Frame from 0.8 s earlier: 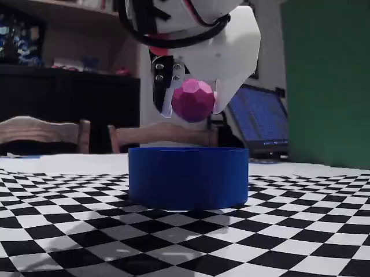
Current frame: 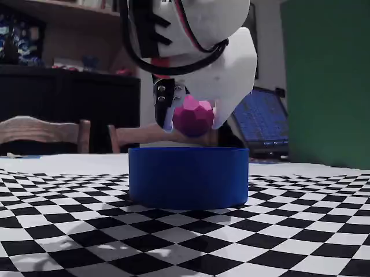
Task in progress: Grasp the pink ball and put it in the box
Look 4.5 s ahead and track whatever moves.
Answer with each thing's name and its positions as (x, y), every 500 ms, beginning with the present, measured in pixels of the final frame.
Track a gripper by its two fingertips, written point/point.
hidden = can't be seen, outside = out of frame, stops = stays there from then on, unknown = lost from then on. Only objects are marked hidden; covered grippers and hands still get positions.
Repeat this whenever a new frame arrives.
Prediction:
white robot gripper: (168, 130)/(215, 128) (168, 132)/(215, 129) (165, 115)/(214, 117) (156, 68)/(212, 86) (147, 22)/(209, 55) outside outside (168, 0)/(212, 34) (160, 0)/(215, 95) (152, 0)/(217, 157)

